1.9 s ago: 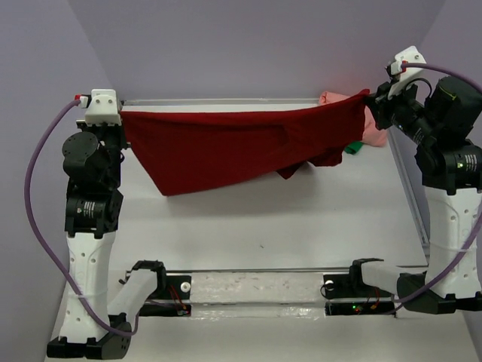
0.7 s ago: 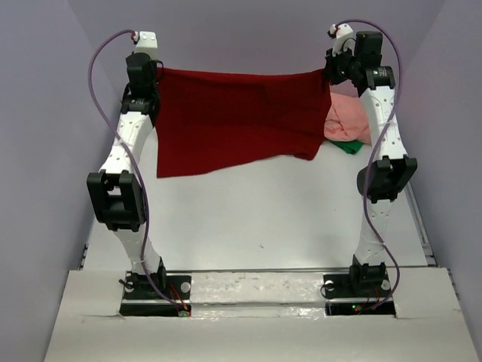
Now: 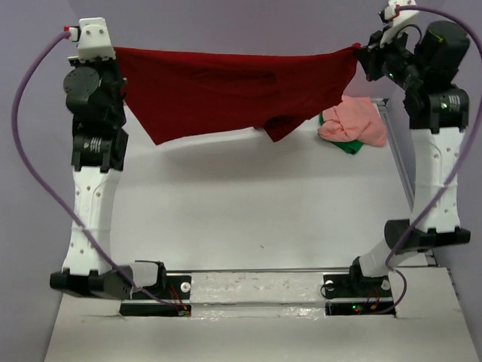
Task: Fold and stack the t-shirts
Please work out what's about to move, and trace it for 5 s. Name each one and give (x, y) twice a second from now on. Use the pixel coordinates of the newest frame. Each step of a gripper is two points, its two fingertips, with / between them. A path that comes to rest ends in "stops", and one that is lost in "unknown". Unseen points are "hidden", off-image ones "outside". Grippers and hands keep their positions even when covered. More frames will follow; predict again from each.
dark red t-shirt: (230, 92) (260, 173) (249, 171) (246, 146) (251, 96) (241, 108) (269, 171) (271, 206) stops
robot's left gripper: (99, 49)/(99, 49) (136, 132)/(136, 132) (141, 115)/(141, 115) (156, 94)/(156, 94) (144, 32)/(144, 32) (123, 51)/(123, 51) (124, 146)/(157, 157) (134, 125)/(166, 136) (175, 157)/(196, 164) (194, 165)/(211, 173) (197, 170)/(214, 177)
robot's right gripper: (355, 50)/(355, 50) (355, 142)/(355, 142) (348, 120)/(348, 120) (325, 85)/(325, 85) (332, 57)/(332, 57) (357, 55)/(357, 55) (344, 159)/(372, 143) (334, 144)/(357, 132) (317, 159)/(334, 154) (309, 162)/(325, 158) (311, 162)/(327, 156)

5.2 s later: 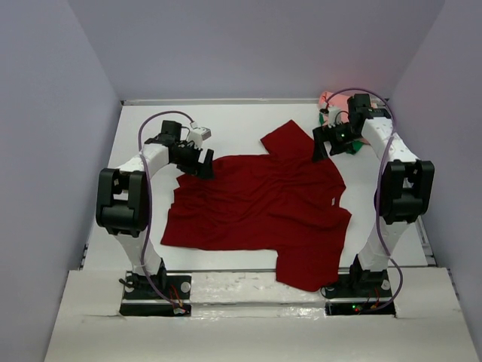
dark red t-shirt: (271, 207) (271, 207) (268, 204) (267, 204) (267, 204) (267, 204) (266, 201) (265, 199) (264, 197) stops
robot's left gripper: (198, 171)/(214, 178) (198, 176)/(214, 182) (189, 162)/(208, 167) (182, 149)/(202, 154) (193, 153)/(212, 159) (196, 161)/(215, 168) (194, 156)/(213, 162) (189, 144)/(208, 150) (184, 137)/(204, 142) (178, 126)/(201, 133) (189, 169)/(209, 176)
robot's right gripper: (312, 161)/(329, 155) (313, 158)/(331, 152) (313, 161)/(329, 155) (306, 169)/(321, 163) (300, 168)/(316, 163) (301, 171)/(317, 166) (298, 162)/(314, 158) (295, 150)/(310, 146) (294, 147)/(309, 142) (302, 138)/(319, 131) (301, 163)/(316, 158)

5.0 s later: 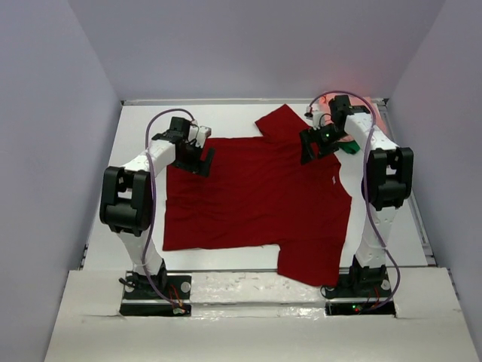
dark red t-shirt: (264, 195) (264, 195) (261, 189) (261, 187) (261, 187) (261, 187) (261, 187) (261, 187) (259, 186) (256, 183) (253, 179)
robot's left gripper: (189, 169)/(209, 176) (192, 171)/(211, 177) (194, 159)/(213, 165) (184, 144)/(204, 150) (175, 127)/(197, 133) (179, 171)/(200, 179) (186, 180)/(206, 188) (191, 176)/(210, 184) (189, 176)/(208, 183) (181, 166)/(201, 173) (177, 158)/(197, 164)
robot's right gripper: (301, 163)/(316, 158) (297, 168)/(312, 164) (293, 157)/(307, 154) (294, 155)/(309, 150) (302, 152)/(318, 146) (308, 172)/(325, 164) (302, 179)/(318, 175) (299, 162)/(316, 157) (300, 167)/(317, 162) (296, 160)/(312, 155) (290, 151)/(305, 146)

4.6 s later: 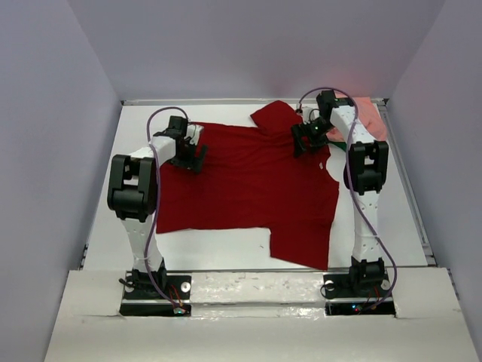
dark red t-shirt: (254, 181) (253, 178) (253, 178) (253, 178) (253, 178) (253, 177) (250, 175) (245, 173) stops
robot's left gripper: (179, 166)/(199, 171) (176, 154)/(196, 160) (166, 149)/(187, 153) (172, 144)/(193, 148) (178, 147)/(196, 153) (181, 146)/(198, 153) (177, 139)/(195, 146) (163, 140)/(182, 146) (159, 124)/(179, 130) (154, 178)/(175, 185) (144, 201)/(166, 211)
robot's right gripper: (294, 157)/(310, 153) (290, 150)/(305, 145) (295, 152)/(311, 147) (301, 136)/(320, 130) (304, 144)/(322, 138) (303, 149)/(321, 143) (304, 150)/(322, 144) (303, 153)/(321, 147) (307, 171)/(325, 165) (313, 188)/(331, 180) (314, 193)/(332, 184)

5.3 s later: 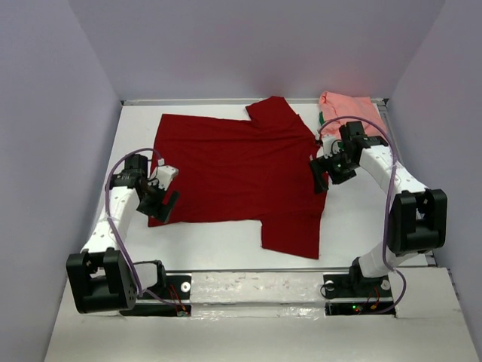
robot's left gripper: (146, 209)/(167, 220) (150, 213)/(170, 221) (151, 214)/(169, 220) (148, 216)/(165, 222) (145, 218)/(161, 223) (146, 224)/(161, 228) (150, 224)/(156, 226) (151, 225)/(151, 225) (151, 225)/(151, 225) (151, 224)/(151, 224) (152, 218)/(152, 218)
robot's right gripper: (315, 192)/(333, 183) (315, 190)/(333, 180) (316, 190)/(334, 179) (318, 189)/(336, 177) (321, 186)/(340, 174) (323, 186)/(342, 174) (323, 186)/(342, 174) (323, 192)/(341, 180) (325, 204)/(342, 193) (322, 215)/(336, 205) (325, 224)/(336, 215)

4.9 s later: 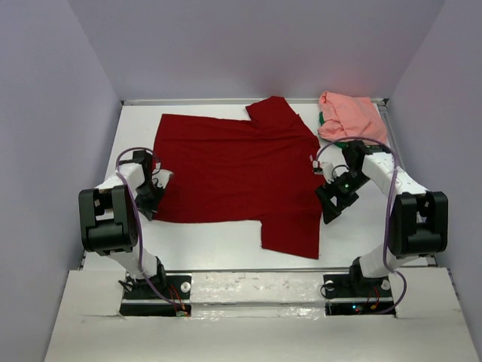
dark red t-shirt: (244, 173) (244, 173) (245, 173) (245, 173) (245, 173) (245, 172) (247, 166) (246, 159) (246, 155) stops
robot's left gripper: (152, 219)/(152, 219) (152, 218)/(152, 218) (157, 215)/(157, 215) (157, 213)/(157, 213) (157, 213)/(157, 213) (157, 212)/(157, 212) (150, 197)/(150, 197) (147, 193)/(147, 193) (145, 189)/(145, 189) (143, 184)/(143, 184) (144, 183)/(144, 183)
robot's right gripper: (325, 223)/(337, 212) (325, 228)/(334, 219) (324, 230)/(332, 219) (316, 226)/(325, 217) (314, 216)/(322, 210) (319, 212)/(319, 212) (324, 195)/(324, 195) (325, 185)/(325, 185) (324, 175)/(324, 175) (321, 170)/(321, 170) (318, 167)/(318, 167)

